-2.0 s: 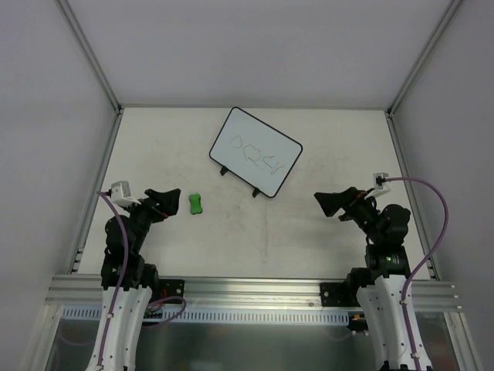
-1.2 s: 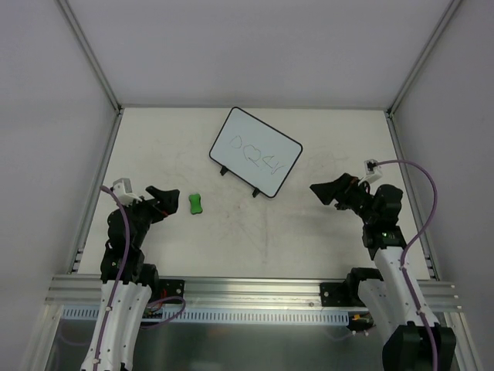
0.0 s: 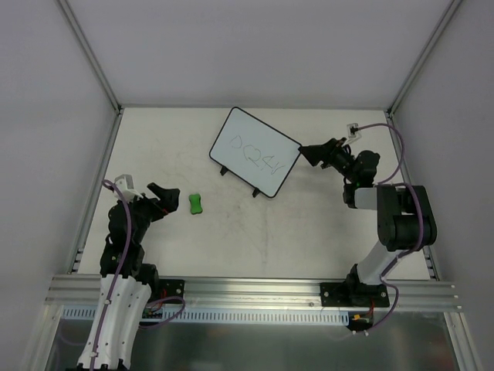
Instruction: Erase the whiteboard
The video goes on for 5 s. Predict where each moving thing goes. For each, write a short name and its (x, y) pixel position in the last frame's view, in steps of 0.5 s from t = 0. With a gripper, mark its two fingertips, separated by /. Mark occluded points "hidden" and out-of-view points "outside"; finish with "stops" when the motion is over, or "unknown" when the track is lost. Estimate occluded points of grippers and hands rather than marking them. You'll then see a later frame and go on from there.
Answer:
green bone-shaped eraser: (195, 203) (195, 203) (195, 203) (195, 203) (195, 203) (195, 203) (195, 203) (196, 203) (197, 203) (196, 202) (204, 184)
left gripper: (180, 189)/(176, 209) (181, 188)/(178, 206) (186, 189)/(181, 206) (194, 192)/(185, 205) (206, 192)/(192, 204) (203, 196)/(188, 203) (206, 202)/(188, 207) (207, 201)/(188, 205) (206, 202)/(189, 204) (204, 201)/(190, 203) (211, 183)/(198, 185)
right gripper: (298, 148)/(313, 166) (294, 151)/(310, 166) (290, 151)/(303, 162) (290, 151)/(295, 155) stops

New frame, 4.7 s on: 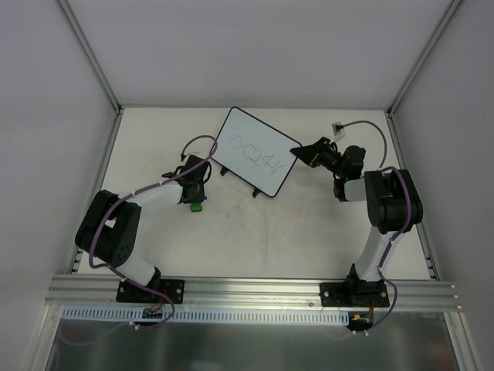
green bone-shaped eraser: (196, 202) (210, 173) (224, 144) (226, 139) (229, 137) (231, 136) (232, 147) (228, 155) (228, 144) (235, 140) (238, 156)
left gripper: (203, 201)/(190, 202) (216, 172)/(204, 174) (228, 143)/(218, 146) (231, 138)/(221, 141) (233, 136)/(223, 140) (235, 136)/(226, 140) (235, 146)/(226, 150) (232, 154)/(223, 157) (232, 143)/(223, 145) (240, 139)/(230, 142) (242, 155)/(232, 158)

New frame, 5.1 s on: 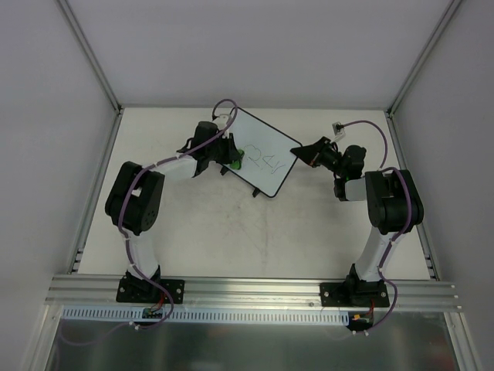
green bone-shaped eraser: (238, 159) (241, 153) (245, 143) (246, 142) (245, 167) (250, 163) (252, 147) (246, 142) (246, 161) (246, 176) (251, 161)
left gripper: (242, 158)/(232, 162) (245, 152)/(236, 154) (249, 143)/(240, 145) (251, 141)/(241, 144) (249, 166)/(240, 169) (254, 162)/(244, 165) (257, 146)/(247, 148) (250, 141)/(241, 144) (250, 160)/(240, 162) (250, 174)/(240, 177) (255, 160)/(245, 163)

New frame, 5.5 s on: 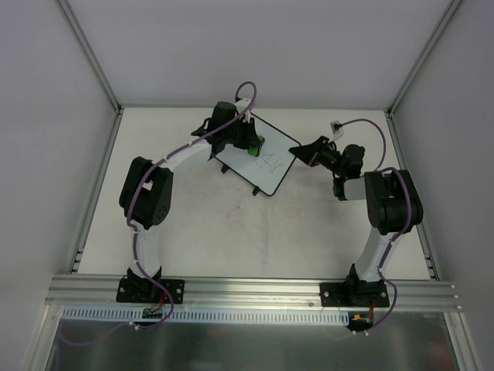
green bone-shaped eraser: (256, 146) (256, 156) (253, 176) (256, 173) (262, 164) (262, 173) (262, 182) (261, 190) (264, 164) (267, 152) (268, 154)
left gripper: (261, 145)/(251, 148) (260, 154)/(250, 157) (257, 175)/(247, 177) (261, 172)/(251, 173) (267, 163)/(257, 164) (267, 172)/(257, 172) (267, 181)/(256, 181) (266, 188)/(256, 187) (269, 162)/(259, 161) (271, 151)/(261, 151) (272, 153)/(262, 153)

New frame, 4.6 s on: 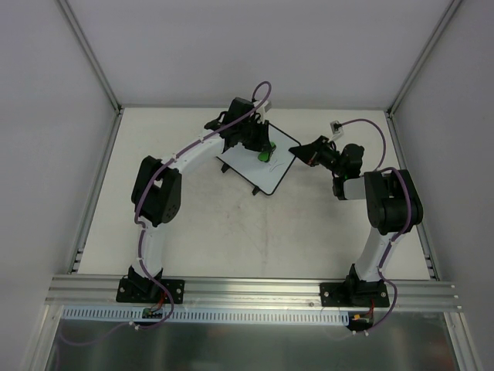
green bone-shaped eraser: (267, 151) (268, 155) (266, 185) (270, 177) (275, 165) (271, 174) (267, 184) (267, 183) (274, 172) (277, 166) (269, 177)
left gripper: (272, 150)/(262, 151) (272, 153)/(262, 154) (271, 183)/(261, 183) (276, 175)/(265, 175) (280, 163)/(269, 163) (276, 173)/(265, 173) (272, 182)/(261, 182) (273, 182)/(262, 182) (279, 171)/(269, 170) (281, 166)/(271, 165) (274, 176)/(263, 176)

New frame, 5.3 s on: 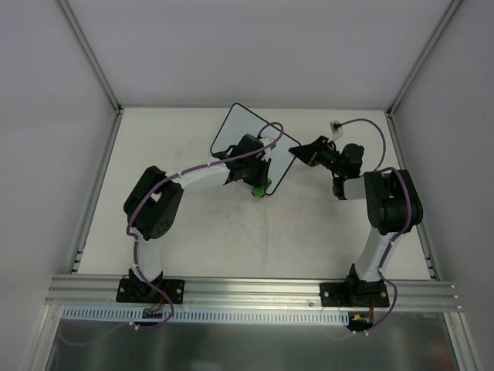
green bone-shaped eraser: (262, 187) (271, 172) (278, 158) (273, 168) (262, 183) (248, 173) (212, 177) (193, 198) (194, 193) stops
left gripper: (266, 186)/(256, 185) (275, 171)/(265, 171) (283, 157)/(273, 157) (278, 167)/(268, 166) (266, 182)/(256, 181) (252, 172)/(242, 173) (216, 174)/(206, 177) (197, 194)/(188, 197) (200, 189)/(186, 193) (200, 185)/(183, 191) (200, 182)/(181, 189)
right gripper: (289, 149)/(293, 154) (289, 149)/(293, 154) (289, 149)/(293, 154) (289, 149)/(293, 154) (288, 149)/(293, 154) (286, 150)/(291, 155) (285, 151)/(289, 155) (285, 151)/(289, 155) (285, 150)/(291, 156) (285, 150)/(296, 160) (285, 149)/(299, 162)

